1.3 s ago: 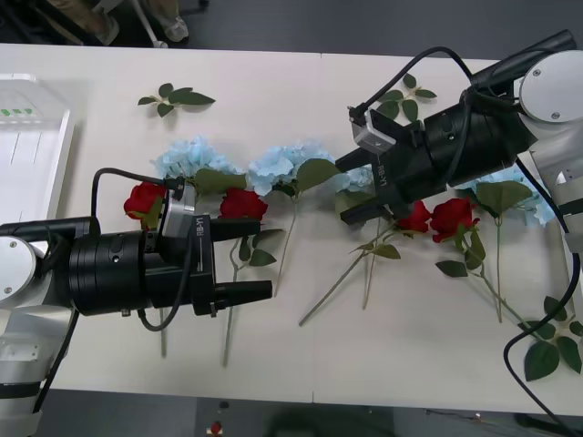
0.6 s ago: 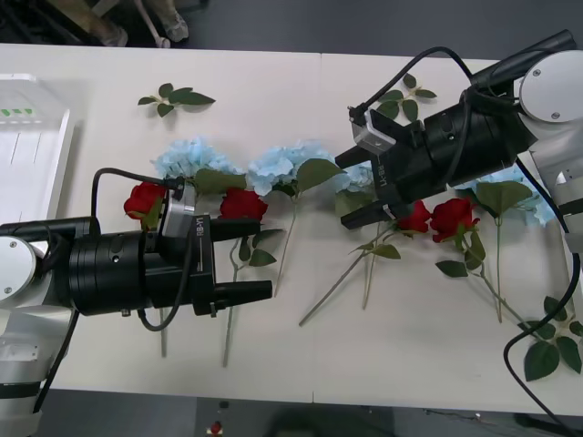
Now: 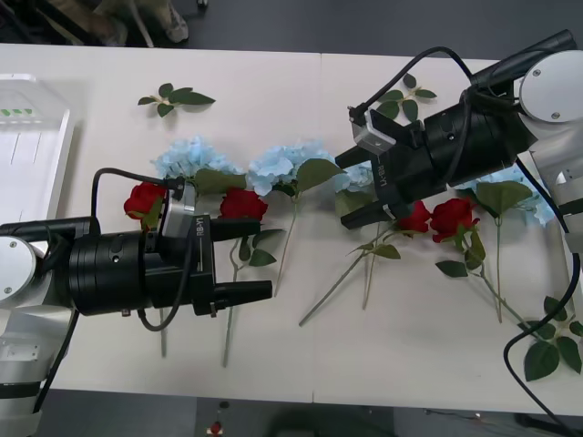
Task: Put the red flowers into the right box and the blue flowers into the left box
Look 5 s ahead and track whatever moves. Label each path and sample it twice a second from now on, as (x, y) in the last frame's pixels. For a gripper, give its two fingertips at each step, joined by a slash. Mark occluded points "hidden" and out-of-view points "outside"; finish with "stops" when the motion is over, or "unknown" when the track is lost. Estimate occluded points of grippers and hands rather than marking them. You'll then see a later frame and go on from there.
robot's left gripper: (270, 285)/(260, 229) (270, 285)/(260, 229) (270, 285)/(260, 229) (270, 285)/(260, 229) (270, 285)/(260, 229) (270, 285)/(260, 229) (249, 273)/(244, 215) (160, 260)/(141, 232) (161, 246)/(126, 229) (170, 254)/(134, 237) (175, 267)/(142, 248)
robot's right gripper: (342, 218)/(337, 165) (342, 218)/(337, 165) (342, 218)/(337, 165) (342, 218)/(337, 165) (342, 218)/(337, 165) (350, 237)/(347, 188) (406, 234)/(411, 192) (494, 212)/(530, 210) (536, 217)/(581, 224) (490, 238)/(535, 234) (479, 230)/(522, 228)

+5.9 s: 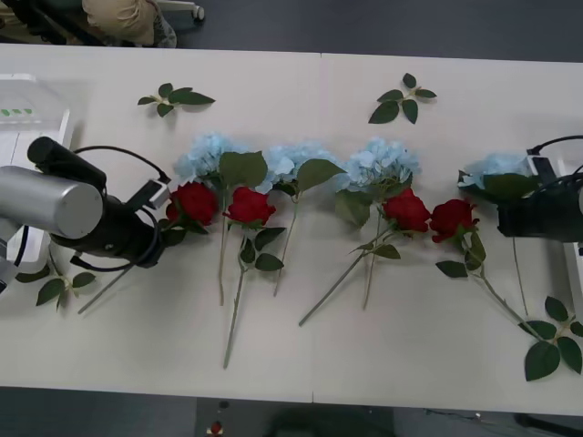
red rose: (162, 235) (143, 172) (215, 132) (305, 104) (360, 102) (362, 100) (362, 102) (365, 102) (372, 104) (381, 111) (391, 113)
blue hydrangea: (221, 195) (205, 164) (201, 157) stops
blue hydrangea: (508, 209) (549, 147) (561, 144) (563, 158) (556, 176) (543, 182) (518, 209) (503, 225) stops
robot's left gripper: (159, 250)/(159, 249) (141, 186)/(140, 185) (177, 184)/(177, 183) (314, 163)/(313, 162) (356, 155)/(355, 154) (356, 155)/(355, 154) (355, 156)/(354, 155) (354, 156)/(354, 155) (375, 155)/(374, 155) (387, 155)/(386, 154) (403, 156)/(402, 155)
robot's right gripper: (504, 225)/(504, 225) (550, 162)/(550, 162) outside (581, 173)/(581, 173) (559, 198)/(559, 198) (555, 201)/(567, 199) (549, 200)/(573, 186) (534, 197)/(542, 162) (500, 242)/(503, 210) (432, 243)/(432, 217) (380, 226)/(377, 201)

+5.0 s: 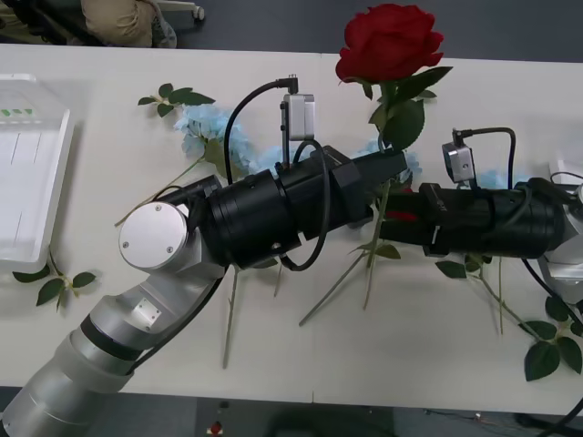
red rose: (391, 113) (391, 113) (392, 114) (393, 114) (389, 113) (406, 111) (445, 106) hidden hidden hidden hidden
robot's left gripper: (403, 156)/(402, 155) (402, 156)/(402, 155) (402, 156)/(402, 155) (402, 156)/(401, 155) (411, 159)/(393, 151) (422, 164)/(385, 147) (373, 152)/(347, 142) (234, 162)/(208, 145) (165, 165)/(132, 147) (211, 172)/(180, 148) (196, 190)/(169, 159)
robot's right gripper: (380, 226)/(377, 201) (387, 241)/(377, 215) (371, 244)/(359, 217) (353, 252)/(348, 242) (348, 240)/(348, 239) (367, 230)/(367, 229) (478, 209)/(478, 209) outside outside outside outside

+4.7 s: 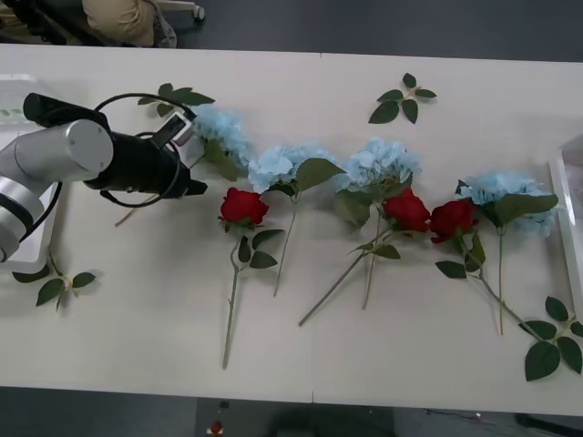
blue hydrangea: (201, 155) (201, 155) (184, 142) (167, 128) hidden (9, 173) (5, 185) stops
blue hydrangea: (503, 225) (503, 225) (503, 225) (503, 225) (501, 228) (491, 228) (509, 197) (534, 175) (515, 133) (395, 108) (296, 92)
robot's left gripper: (205, 186)/(177, 158) (204, 194)/(179, 162) (200, 186)/(192, 177) (171, 157)/(171, 157) outside outside outside (46, 150)/(29, 120) (159, 187)/(138, 166) (187, 215)/(166, 190) (231, 214)/(214, 175)
robot's right gripper: outside outside (548, 251)/(581, 252) (513, 241)/(545, 241) (484, 259)/(514, 256) (476, 251)/(484, 251) (496, 226)/(496, 226) (522, 205)/(522, 205) (496, 173)/(497, 173) (364, 142)/(364, 142) (269, 130)/(269, 130)

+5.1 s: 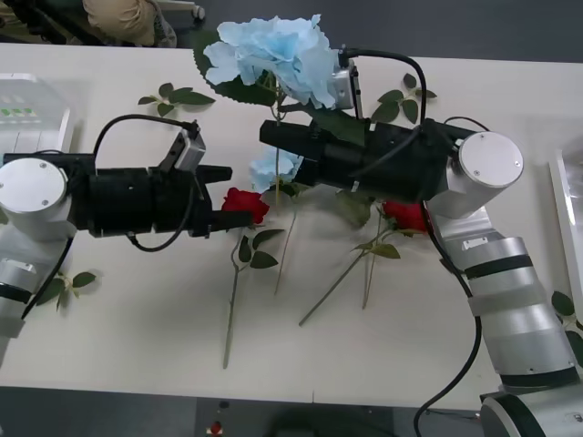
blue hydrangea: (278, 89) (270, 98) (263, 103) (263, 104) (253, 98) (102, 103) (13, 124) (12, 161) (29, 159) (45, 161) (50, 162)
robot's left gripper: (248, 214)/(231, 175) (279, 231)/(261, 190) (291, 212)/(281, 195) (288, 205)/(288, 205) (278, 204)/(278, 204) (96, 199)/(96, 199) outside outside outside outside outside
robot's right gripper: (261, 127)/(261, 127) (254, 133)/(254, 132) (246, 139)/(246, 139) (246, 139)/(246, 139) (239, 154)/(257, 120) (262, 185)/(275, 143) (402, 242)/(407, 216) (448, 262)/(468, 239) (457, 265)/(479, 234) (464, 271)/(486, 241) (469, 261)/(476, 251)

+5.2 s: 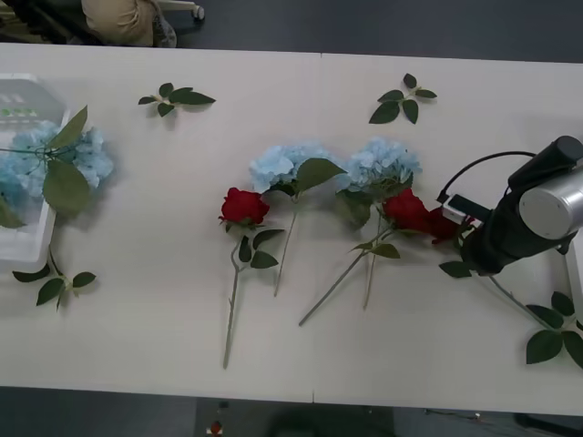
blue hydrangea: (50, 162) (50, 162) (50, 162) (50, 162) (50, 162) (50, 162) (50, 164) (50, 167) (29, 140) (11, 117) hidden
red rose: (475, 256) (521, 209) (558, 171) hidden hidden (581, 171) hidden hidden hidden hidden (581, 171)
green leaf sprig: (558, 331) (559, 306) (556, 281) (541, 259) stops
robot's left gripper: outside (7, 151)/outside (38, 153)/(16, 101) (95, 160)/(74, 112) (186, 183)/(161, 148) (145, 177)/(126, 135) (92, 152)/(85, 103) (80, 165)/(77, 136) (80, 149)/(80, 149) outside outside
robot's right gripper: (470, 257)/(471, 256) (470, 231)/(470, 231) (576, 176)/(576, 176) outside outside outside (557, 170)/outside (471, 160)/(500, 188) (424, 225)/(455, 251) (373, 239)/(403, 264) (356, 244)/(384, 268)

